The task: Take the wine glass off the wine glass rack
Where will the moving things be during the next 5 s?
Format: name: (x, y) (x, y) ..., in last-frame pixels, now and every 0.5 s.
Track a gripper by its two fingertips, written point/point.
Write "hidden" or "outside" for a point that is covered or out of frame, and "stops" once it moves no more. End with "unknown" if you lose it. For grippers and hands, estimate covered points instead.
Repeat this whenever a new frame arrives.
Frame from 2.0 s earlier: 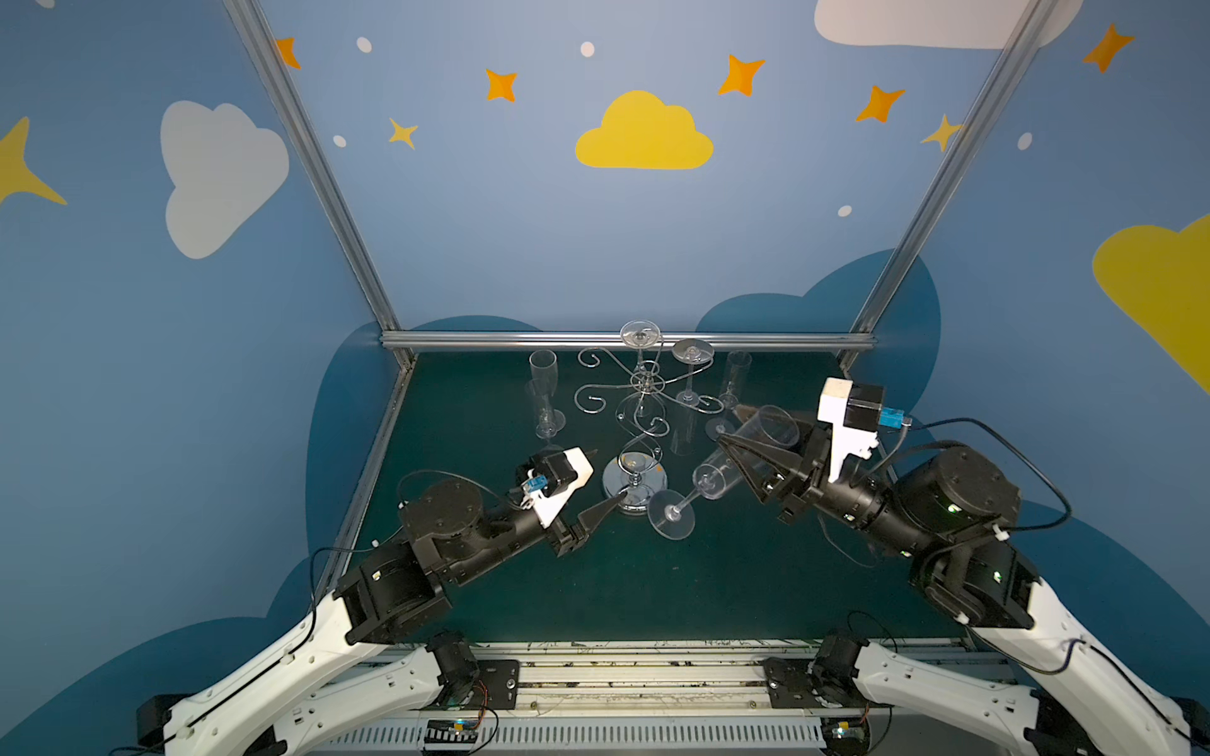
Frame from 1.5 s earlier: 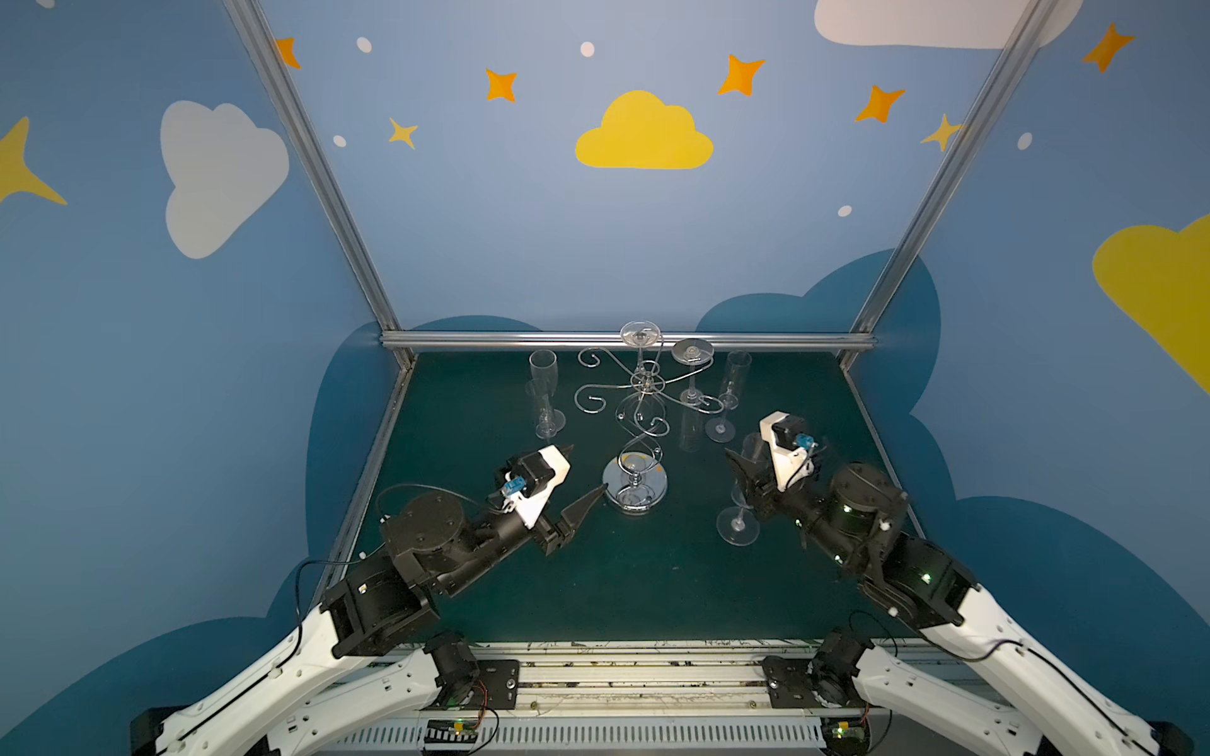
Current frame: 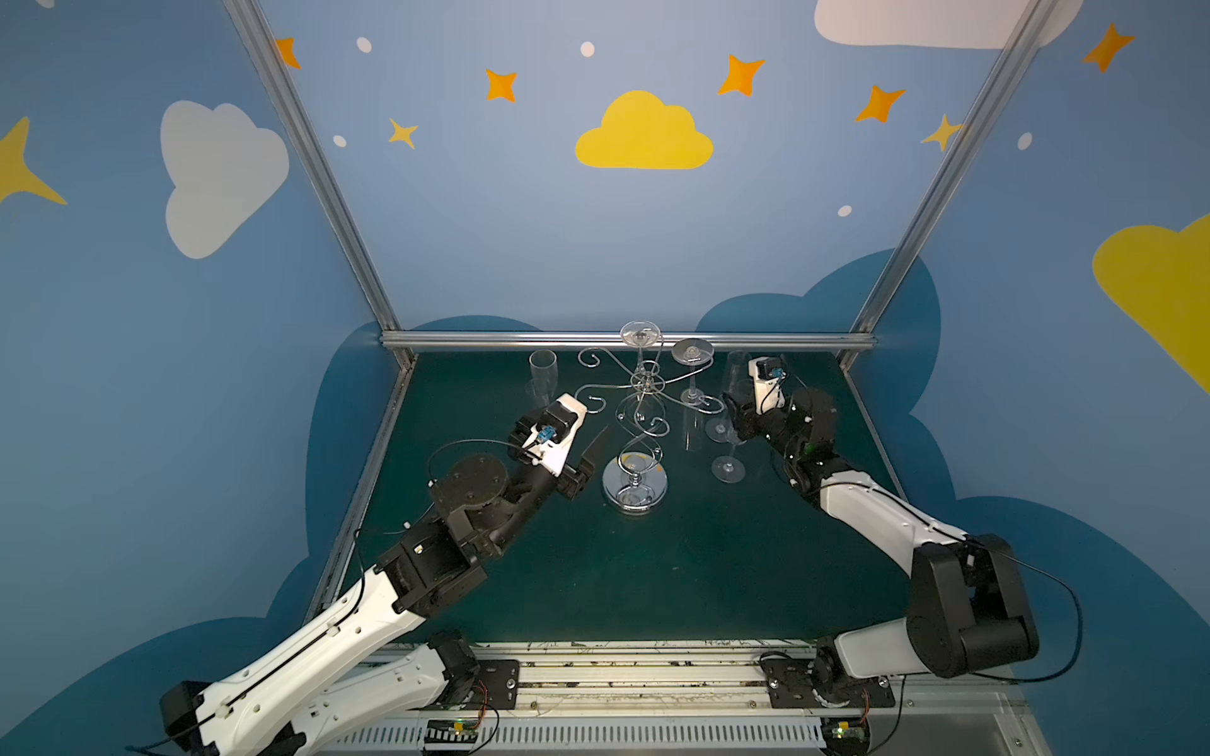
left gripper: (573, 404)/(611, 423) (571, 404)/(611, 423) (562, 404)/(601, 425) (558, 408)/(599, 431) (550, 387)/(590, 406) (590, 328)/(601, 329) (609, 316)/(613, 320) (625, 312)/(625, 318) (637, 323)/(637, 329) stops
right gripper: (724, 395)/(754, 389) (720, 391)/(751, 387) (720, 391)/(751, 387) (720, 395)/(758, 387) (734, 401)/(773, 391) (755, 418)/(795, 409) (756, 446)/(792, 438) (755, 464)/(790, 457) stops

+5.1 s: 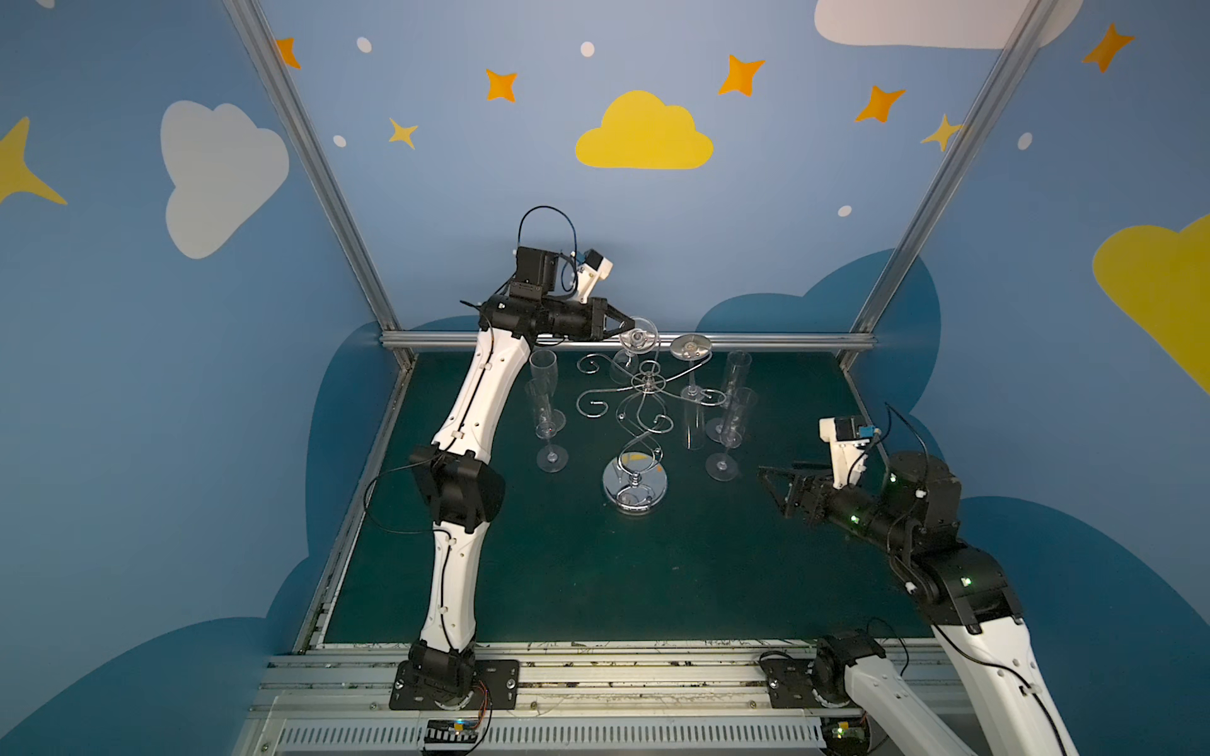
clear wine glass: (630, 355) (630, 353) (633, 346) (642, 350) (644, 355) (641, 354) (630, 338) (619, 329) (635, 344) (707, 350) (724, 373)
left gripper: (635, 321)/(635, 325) (637, 319)/(637, 323) (641, 308)/(641, 312) (649, 308)/(649, 312) (650, 311)/(650, 316) (645, 317)/(645, 322) (629, 313)/(629, 319) (622, 320)/(622, 326) (657, 376)/(661, 380) (713, 438)/(717, 442) (716, 456)/(720, 459)
right gripper: (758, 469)/(794, 463) (762, 472)/(798, 465) (766, 474)/(802, 469) (766, 477)/(803, 471) (769, 480)/(806, 474) (772, 484)/(808, 478) (773, 483)/(810, 475) (774, 470)/(810, 460) (767, 424)/(795, 411) (741, 408)/(758, 389) (714, 423)/(725, 405)

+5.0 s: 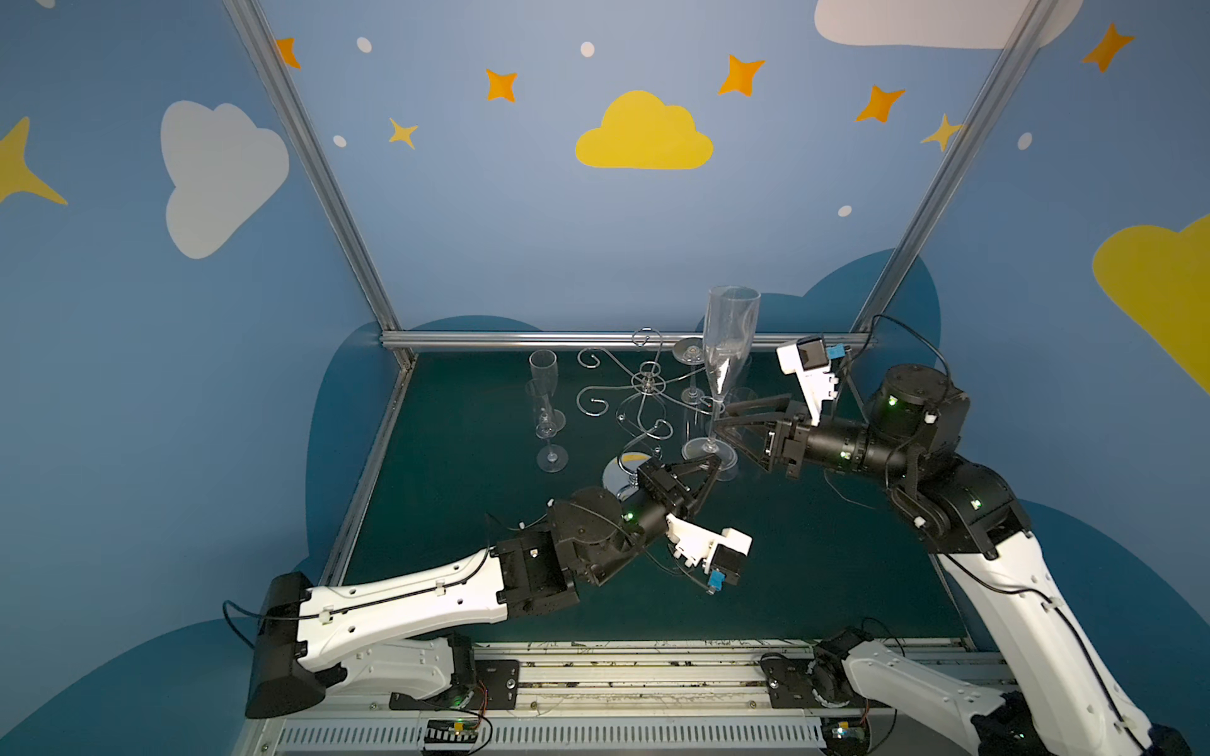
clear wine glass: (724, 372) (726, 375) (724, 380) (707, 408) (689, 438) (665, 461) (647, 473) (624, 481) (585, 489) (551, 490) (545, 470)
left gripper: (717, 455)/(720, 459) (715, 457)/(719, 461) (711, 454)/(724, 489) (693, 445)/(708, 483) (674, 435)/(691, 475) (667, 432)/(686, 468) (663, 442)/(682, 465) (635, 454)/(656, 467) (589, 461)/(617, 470) (540, 461)/(569, 464) (532, 441)/(559, 443)
right gripper: (715, 423)/(726, 404) (707, 425)/(713, 417) (704, 425)/(707, 420) (691, 452)/(695, 445) (677, 480)/(683, 473) (655, 500)/(661, 494) (638, 511)/(644, 504) (651, 510)/(668, 493) (681, 503)/(719, 469) (705, 497)/(742, 463) (713, 492)/(755, 466)

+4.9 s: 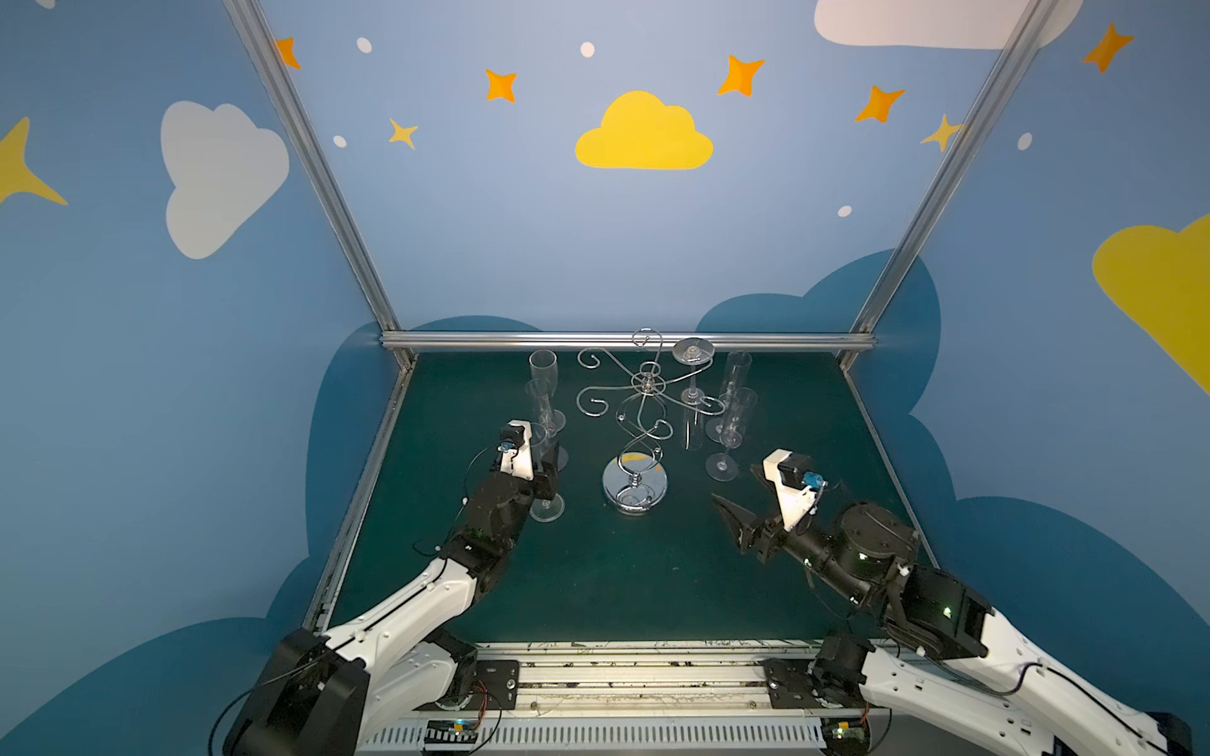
left gripper: (531, 442)/(558, 444) (539, 435)/(565, 437) (543, 433)/(569, 435) (543, 433)/(569, 435) (541, 437)/(567, 438) (534, 441)/(564, 446) (521, 453)/(555, 458) (510, 460)/(549, 466) (509, 458)/(550, 463) (504, 464)/(550, 471) (503, 467)/(550, 476)
right gripper: (711, 493)/(752, 467) (728, 486)/(773, 463) (737, 490)/(783, 467) (740, 491)/(784, 470) (745, 495)/(788, 472) (746, 494)/(790, 472) (731, 458)/(775, 435) (721, 409)/(757, 388) (727, 348)/(743, 339) (708, 335)/(718, 328) (694, 339)/(698, 335)

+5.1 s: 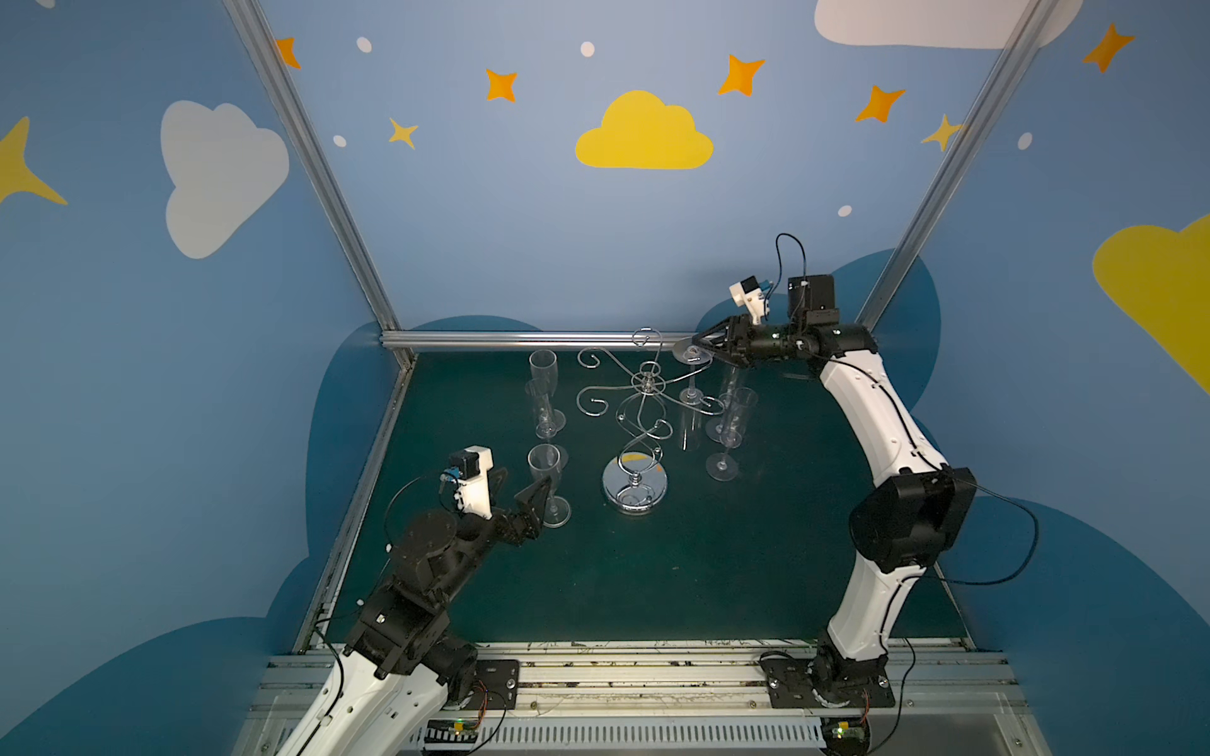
clear wine glass: (688, 395) (690, 393) (694, 376) (694, 365) (695, 361) (684, 365) (663, 344) (691, 292) (728, 283) (677, 360) (641, 390)
left gripper: (503, 467)/(550, 476) (501, 471)/(550, 480) (499, 472)/(546, 480) (495, 474)/(544, 482) (495, 474)/(544, 482) (495, 474)/(544, 482) (492, 475)/(540, 482) (491, 471)/(537, 478) (531, 435)/(572, 450) (597, 417)/(622, 441) (633, 441)/(645, 457)
right gripper: (692, 340)/(696, 336) (690, 342)/(692, 338) (683, 338)/(684, 335) (688, 327)/(690, 323) (693, 320)/(695, 316) (683, 324)/(684, 320) (660, 309)/(662, 304) (678, 286)/(680, 282) (690, 343)/(692, 339) (647, 461)/(649, 467) (616, 486)/(616, 491)

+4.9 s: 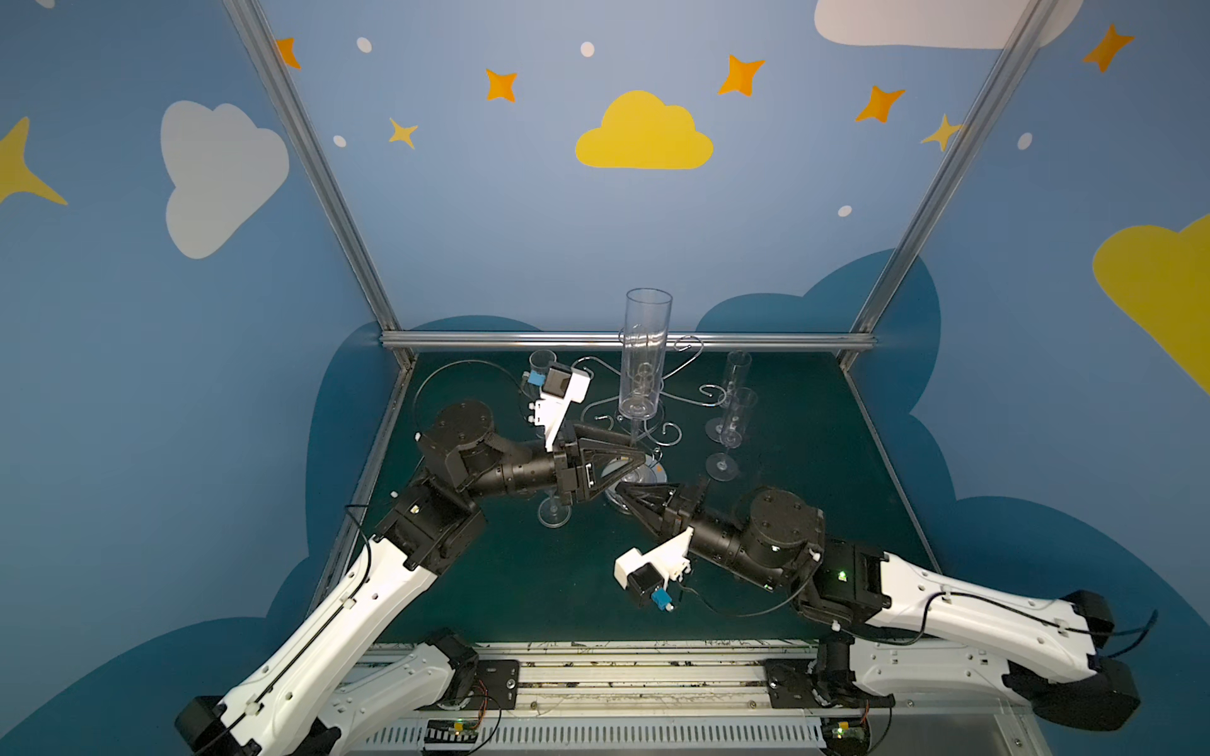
clear wine glass: (641, 389) (641, 390) (636, 392) (630, 400) (647, 418) (674, 437) (676, 450) (678, 470) (701, 483) (730, 495) (735, 474)
left gripper: (631, 438)/(645, 457) (638, 449)/(644, 455) (635, 450)/(640, 456) (628, 456)/(634, 461) (633, 463)/(638, 468) (641, 471)/(647, 477) (638, 472)/(649, 483) (622, 461)/(650, 493) (605, 456)/(642, 491) (589, 452)/(632, 487) (591, 450)/(633, 484)
right gripper: (616, 486)/(616, 491) (614, 486)/(614, 493) (641, 472)/(625, 493) (708, 433)/(657, 489) (743, 378)/(697, 443) (711, 399)/(657, 436) (697, 398)/(661, 429) (694, 414)/(665, 443) (717, 436)/(687, 455) (745, 459)/(715, 466) (752, 442)/(722, 446)

